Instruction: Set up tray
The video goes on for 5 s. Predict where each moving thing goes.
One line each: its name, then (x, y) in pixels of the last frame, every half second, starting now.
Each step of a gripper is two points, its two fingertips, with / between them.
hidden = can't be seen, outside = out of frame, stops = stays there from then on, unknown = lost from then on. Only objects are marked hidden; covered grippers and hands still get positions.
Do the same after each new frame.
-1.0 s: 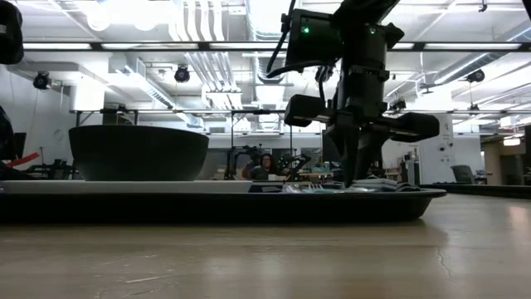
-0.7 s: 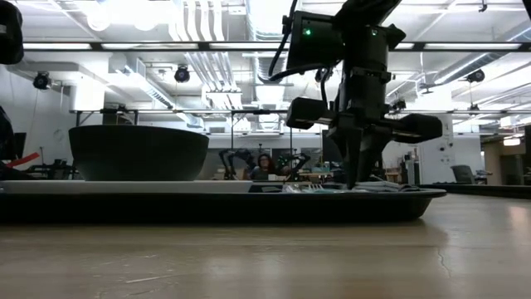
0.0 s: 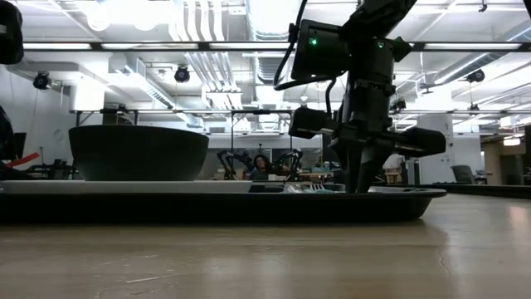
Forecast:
robot's right gripper: (357, 202)/(358, 203) (354, 202)/(358, 203) (351, 202)/(361, 204) (352, 190)/(362, 191) (338, 176)/(347, 178) (273, 136)/(280, 139) (193, 28)/(198, 36) (224, 67)/(226, 73) (306, 31)/(303, 38) (379, 37)/(375, 42) (401, 48)/(396, 51)

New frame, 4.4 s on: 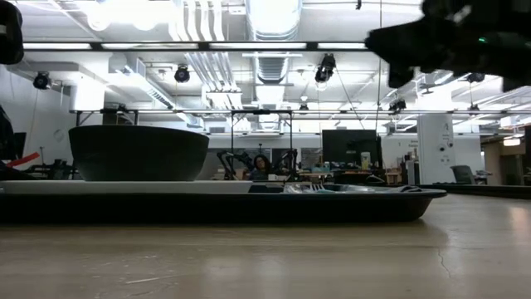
robot's right gripper: (363, 38)/(360, 43) (400, 43)/(394, 47) (403, 70)/(400, 71) (428, 85)/(421, 85) stops

